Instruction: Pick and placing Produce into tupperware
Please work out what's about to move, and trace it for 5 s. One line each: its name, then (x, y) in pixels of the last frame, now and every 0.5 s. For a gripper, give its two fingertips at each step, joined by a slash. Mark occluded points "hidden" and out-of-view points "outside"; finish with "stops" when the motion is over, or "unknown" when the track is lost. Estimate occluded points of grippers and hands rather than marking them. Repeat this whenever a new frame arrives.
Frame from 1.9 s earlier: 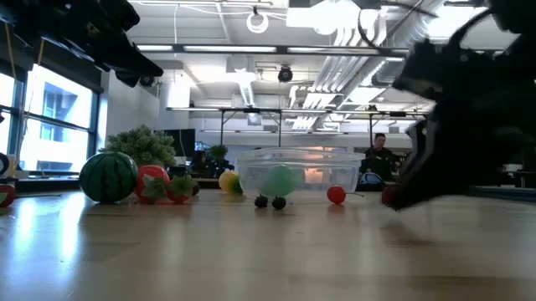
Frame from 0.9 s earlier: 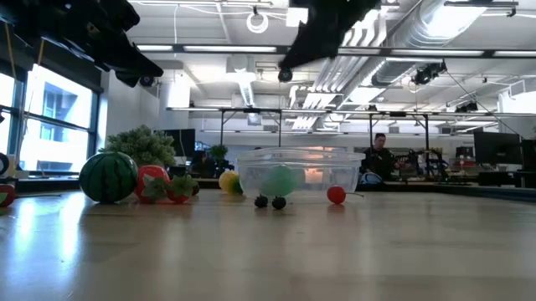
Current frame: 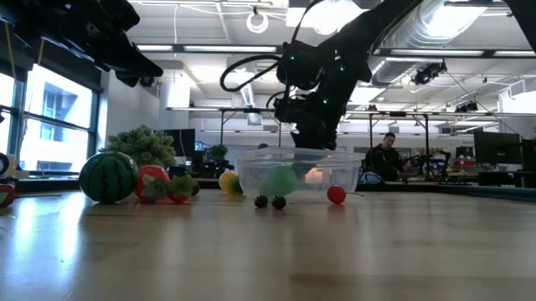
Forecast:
small red toy fruit: (291, 178) (291, 185) (290, 186) (290, 187) (290, 187) (290, 187) (290, 187) (289, 187) (288, 187) stops
red cherry with stem: (337, 195) (337, 195) (337, 195) (337, 195) (337, 195) (337, 195) (337, 195) (335, 195) (331, 195) (327, 195) (323, 195)
robot's right gripper: (292, 178)/(293, 179) (293, 184)/(295, 184) (289, 182)/(293, 183) (282, 141)/(286, 141) (321, 54)/(326, 56) (366, 134)/(366, 135) (344, 173)/(345, 172) (336, 179)/(338, 178) (333, 182)/(334, 181) (326, 194)/(328, 192) (324, 191)/(327, 189)

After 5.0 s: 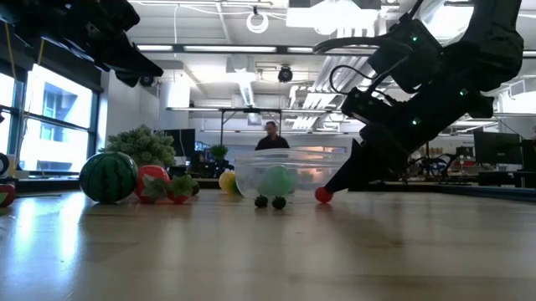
red cherry with stem: (323, 195) (323, 195) (323, 195) (323, 195) (323, 195) (323, 192) (322, 157) (314, 59) (301, 89) (291, 163) (292, 175)
robot's right gripper: (324, 191)/(327, 189) (321, 191)/(326, 189) (318, 195)/(322, 193) (319, 196)/(322, 194) (319, 196)/(322, 195) (320, 196)/(322, 195) (318, 170)/(318, 171) (317, 41)/(318, 46) (295, 91)/(298, 94) (286, 167)/(290, 168) (289, 171)/(292, 171)

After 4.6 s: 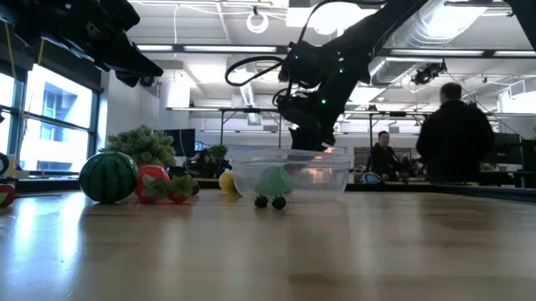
red cherry with stem: (292, 171) (292, 177) (292, 183) (291, 186) (291, 186) (291, 186) (291, 186) (291, 186) (291, 186) (291, 186) hidden
robot's right gripper: (288, 170)/(291, 171) (289, 170)/(292, 171) (285, 168)/(289, 169) (288, 125)/(291, 129) (364, 10)/(362, 18) (425, 93)/(417, 102) (360, 184)/(353, 184) (322, 217)/(321, 212) (299, 207)/(301, 205) (286, 196)/(288, 196) (265, 216)/(269, 211)

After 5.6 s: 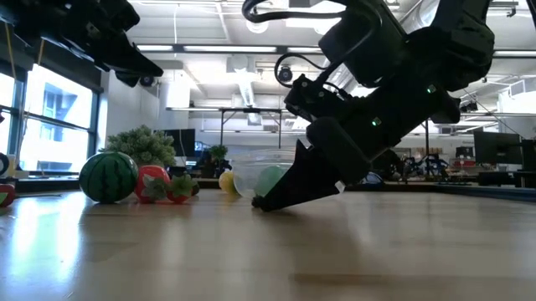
dark blackberry: hidden hidden (278, 202) (278, 202) (279, 202) (279, 202) (278, 202) (276, 200) (282, 152) (293, 76) (312, 130)
robot's right gripper: (265, 220)/(270, 215) (272, 229)/(276, 223) (276, 232)/(281, 228) (282, 233)/(285, 228) (290, 221)/(291, 218) (280, 211)/(282, 209) (277, 207)/(278, 206) (275, 205)/(276, 204) (269, 128)/(269, 129) (295, 21)/(295, 23) (297, 107)/(297, 108)

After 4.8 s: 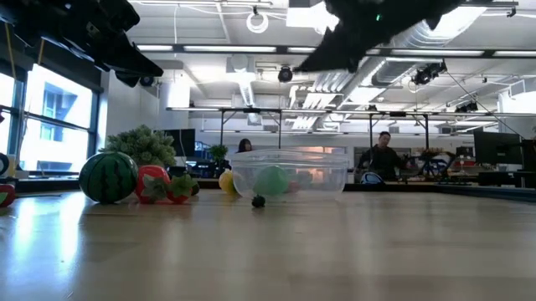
dark blackberry: (300, 68) (325, 191) (325, 191) (325, 191) (325, 191) (325, 191) hidden (323, 191) stops
robot's right gripper: (299, 69)/(300, 70) (282, 143)/(283, 143) (283, 141)/(284, 142) (316, 21)/(314, 24) (413, 42)/(410, 46) (317, 175)/(317, 175) (265, 207)/(272, 205) (254, 203)/(264, 200) (251, 211)/(260, 206) (253, 215)/(259, 212) (257, 218)/(260, 216)

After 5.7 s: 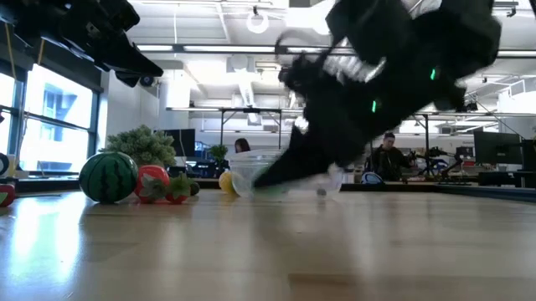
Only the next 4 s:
dark blackberry: hidden hidden hidden (284, 141) (275, 162) (281, 169) (282, 175) (282, 187) (286, 190)
robot's right gripper: (253, 187)/(255, 186) outside (285, 62)/(286, 63) (274, 149)/(276, 149) (269, 171)/(270, 171) (278, 176)/(279, 176) (277, 176)/(279, 176) (287, 161)/(289, 161) (309, 166)/(310, 165)

